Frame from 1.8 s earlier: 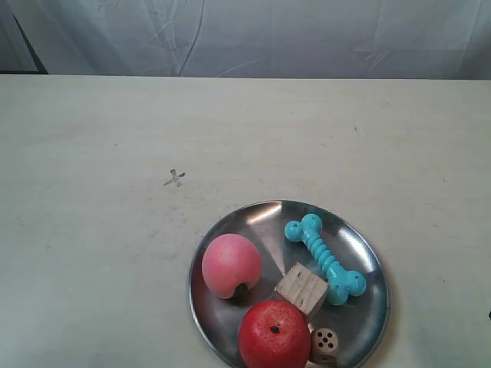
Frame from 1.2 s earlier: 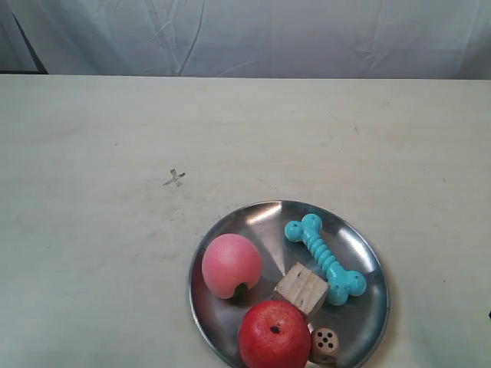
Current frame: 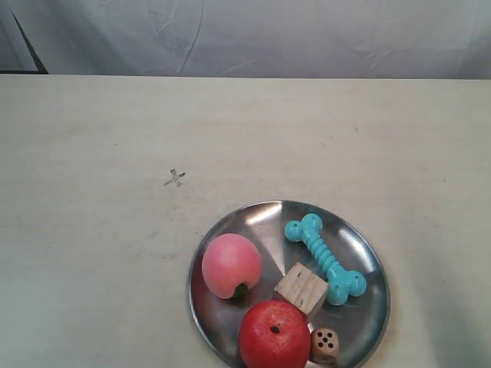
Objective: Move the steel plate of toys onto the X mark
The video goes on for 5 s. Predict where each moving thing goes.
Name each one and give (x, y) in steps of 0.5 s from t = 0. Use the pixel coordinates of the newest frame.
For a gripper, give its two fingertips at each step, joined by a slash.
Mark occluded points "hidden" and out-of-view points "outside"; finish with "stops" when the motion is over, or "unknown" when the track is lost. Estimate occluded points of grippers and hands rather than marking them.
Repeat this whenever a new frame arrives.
pink toy peach: (232, 266) (232, 266) (232, 266) (232, 266) (232, 266) (231, 264) (229, 258) (226, 253) stops
red toy apple: (275, 336) (275, 336) (275, 336) (275, 336) (275, 336) (271, 335) (263, 332) (255, 329) stops
wooden block: (302, 292) (302, 292) (302, 292) (302, 292) (302, 292) (299, 291) (294, 290) (289, 288) stops
small wooden die: (325, 345) (325, 345) (325, 345) (325, 345) (325, 345) (321, 344) (313, 343) (305, 342) stops
robot's left gripper: outside (19, 99)/(20, 99) (122, 155)/(122, 155) (143, 152)/(143, 152) (191, 189)/(192, 189) (195, 180)/(214, 184) (221, 203)/(238, 212) (223, 208)/(239, 218) stops
robot's right gripper: outside (463, 79)/(463, 79) outside (307, 104)/(307, 104) (409, 314)/(415, 315) (374, 329)/(405, 348) (359, 322)/(388, 343) (345, 336)/(374, 356) (354, 339)/(382, 363) (358, 329)/(386, 351) (352, 316)/(380, 336)

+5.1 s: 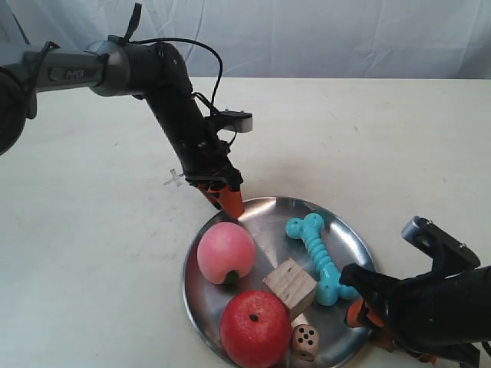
round steel plate: (281, 284) (278, 284) (276, 284) (280, 284) (286, 284) (288, 282) (288, 282) (265, 266) (230, 221) (172, 194) (158, 187)
pink toy peach: (226, 253) (222, 255) (221, 257) (222, 259) (229, 263) (231, 262) (230, 262) (204, 241) (155, 240) (113, 212) (105, 200)
red toy apple: (255, 329) (255, 327) (258, 329) (261, 329) (276, 331) (282, 328) (281, 327) (249, 303) (203, 273) (160, 237) (153, 221)
turquoise toy bone: (321, 258) (316, 254) (314, 253) (314, 252) (320, 250) (320, 245) (320, 244) (297, 230) (251, 187) (193, 161) (176, 155)
wooden block: (289, 288) (287, 285) (288, 285) (290, 284) (299, 284) (303, 279) (302, 279) (274, 261) (232, 229) (181, 199) (169, 187)
small wooden die: (305, 342) (305, 337) (309, 337) (312, 336) (324, 334) (329, 326) (328, 326) (298, 304) (252, 270) (205, 234) (195, 217)
robot's left gripper: (225, 209)/(241, 218) (232, 211)/(242, 217) (236, 216)/(238, 218) (233, 217)/(236, 219) (234, 220)/(237, 222) (234, 221)/(237, 223) (235, 223)/(238, 225) (220, 211)/(224, 213) (179, 175)/(183, 178) (91, 148)/(94, 150) (100, 161)/(103, 163)
robot's right gripper: (349, 318)/(378, 338) (357, 319)/(370, 328) (363, 321)/(366, 323) (352, 321)/(372, 334) (340, 325)/(371, 347) (363, 321)/(372, 327) (360, 325)/(369, 331) (333, 307)/(340, 313) (299, 252)/(301, 254) (222, 197)/(225, 199) (229, 190)/(234, 191)

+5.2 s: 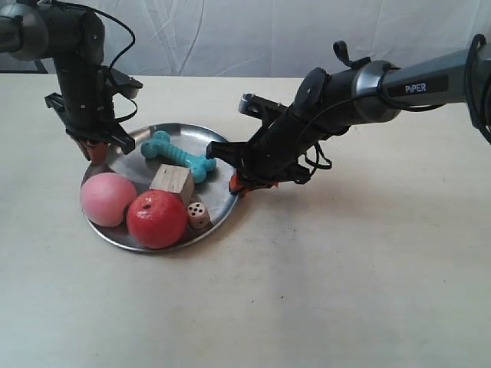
round steel plate: (160, 187) (176, 181) (183, 184) stops
pink toy peach: (108, 199) (124, 192) (132, 190) stops
red toy apple: (156, 219) (172, 211) (180, 209) stops
turquoise toy bone: (178, 156) (189, 152) (198, 155) stops
wooden block: (172, 186) (186, 179) (194, 179) stops
small wooden die: (198, 215) (212, 207) (219, 206) stops
robot's left gripper: (101, 160)/(105, 162) (111, 155)/(131, 166) (126, 149)/(147, 159) (115, 128)/(130, 133) (111, 132)/(111, 132) outside outside outside outside outside outside
robot's right gripper: (230, 188)/(235, 189) (230, 184)/(250, 186) (242, 170)/(267, 170) (266, 153)/(271, 152) (309, 153)/(310, 153) (356, 139)/(356, 139) stops

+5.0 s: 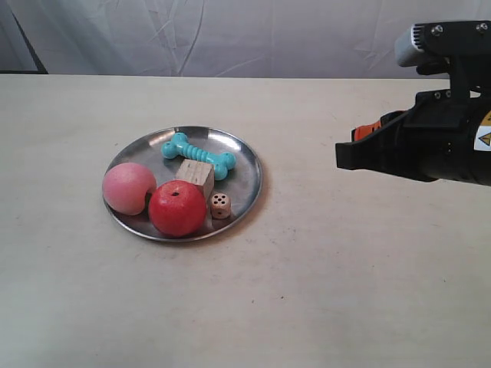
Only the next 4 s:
robot's right gripper: (358, 136)/(359, 136) (358, 136)/(359, 136) outside outside outside stops

